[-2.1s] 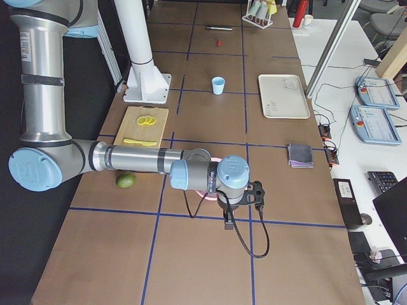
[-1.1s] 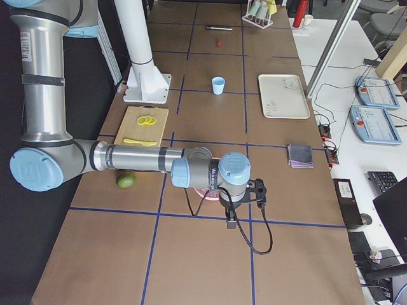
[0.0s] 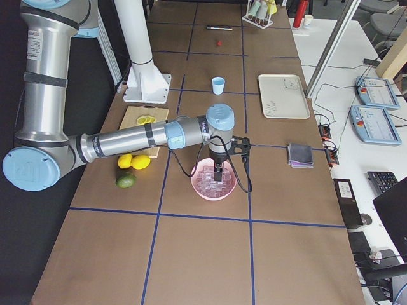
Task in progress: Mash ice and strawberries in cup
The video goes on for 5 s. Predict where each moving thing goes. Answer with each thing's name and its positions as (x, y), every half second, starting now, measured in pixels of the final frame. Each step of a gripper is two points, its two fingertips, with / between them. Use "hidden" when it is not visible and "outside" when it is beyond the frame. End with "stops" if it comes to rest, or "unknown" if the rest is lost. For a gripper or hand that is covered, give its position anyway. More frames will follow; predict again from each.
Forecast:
clear ice cube: (211, 180) (211, 180) (211, 180) (211, 180) (211, 180) (211, 180) (211, 180) (211, 180) (211, 180) (212, 174) (216, 149)
robot's right gripper: (219, 159)/(218, 179) (209, 159)/(207, 175) (206, 166)/(205, 178) (206, 168)/(205, 180) (207, 168)/(206, 180) (210, 167)/(209, 179) (210, 168)/(210, 180) (210, 168)/(209, 180) (209, 169)/(209, 180) (209, 171)/(209, 176) (209, 151)/(209, 155)

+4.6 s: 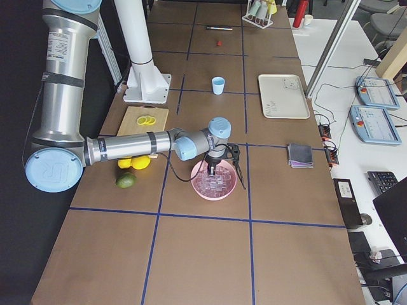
clear ice cube: (212, 173) (217, 144) (225, 107) (228, 80) (224, 72) (222, 75) (220, 78) hidden hidden hidden hidden
robot's right gripper: (209, 170)/(209, 174) (210, 146)/(210, 150) (230, 103)/(230, 106) (228, 75)/(227, 77) (223, 71)/(223, 73) (222, 75)/(221, 77) (221, 77)/(220, 79) (221, 76)/(220, 81) (221, 75)/(220, 81) (223, 70)/(220, 79) (226, 68)/(223, 78)

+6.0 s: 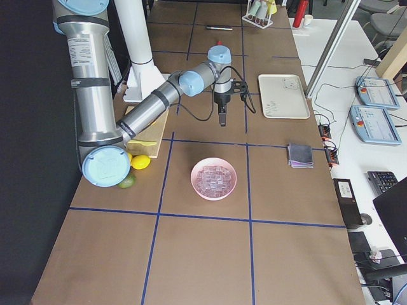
clear ice cube: (215, 189) (215, 189) (215, 189) (215, 189) (215, 189) (215, 189) (215, 189) (215, 185) (215, 180) (221, 147) (220, 119)
robot's right gripper: (223, 112)/(223, 126) (216, 146)/(218, 162) (216, 164)/(217, 181) (213, 170)/(214, 183) (211, 174)/(212, 187) (211, 176)/(212, 189) (212, 178)/(213, 191) (212, 180)/(212, 190) (213, 178)/(213, 183) (218, 147)/(218, 151) (225, 96)/(225, 99)

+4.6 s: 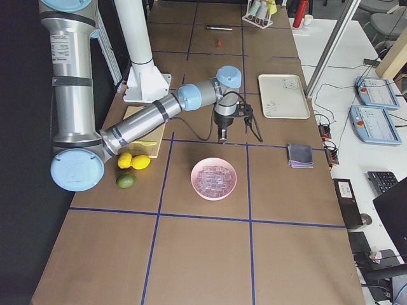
clear ice cube: (222, 142) (220, 115) (218, 89) hidden hidden hidden hidden hidden hidden hidden hidden
robot's right gripper: (221, 138)/(221, 142) (225, 90)/(224, 93) (221, 74)/(220, 76) (217, 76)/(216, 78) (216, 75)/(215, 78) (217, 74)/(215, 79) (219, 70)/(216, 78) (225, 69)/(222, 80) (225, 94)/(224, 108) (220, 129)/(222, 146) (220, 157)/(221, 174)

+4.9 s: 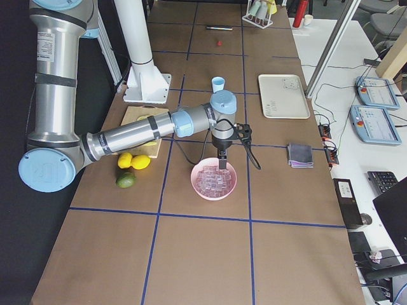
clear ice cube: (219, 186) (219, 186) (219, 186) (219, 185) (219, 185) (219, 185) (219, 180) (220, 170) (225, 133) (229, 93) (223, 77)
robot's right gripper: (221, 150)/(222, 168) (220, 165)/(220, 183) (217, 171)/(217, 188) (218, 172)/(218, 187) (218, 173)/(218, 187) (219, 174)/(220, 187) (219, 178)/(219, 183) (221, 168)/(221, 172) (230, 132)/(230, 135) (229, 90)/(228, 93) (223, 75)/(223, 78)

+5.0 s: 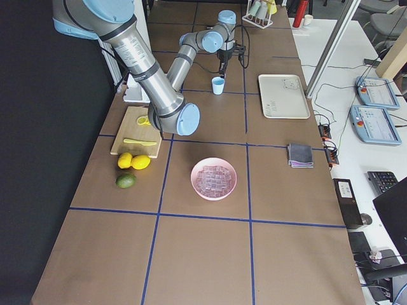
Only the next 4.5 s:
robot's left gripper: outside outside outside outside outside outside outside (227, 5)/(226, 10) (222, 22)/(222, 28) (218, 35)/(219, 41)
robot's right gripper: (223, 75)/(222, 78) (221, 76)/(220, 78) (219, 78)/(218, 80) (219, 77)/(218, 79) (219, 76)/(218, 80) (220, 73)/(218, 81) (224, 69)/(221, 78) (235, 79)/(233, 90) (242, 108)/(245, 121) (240, 135)/(244, 152)

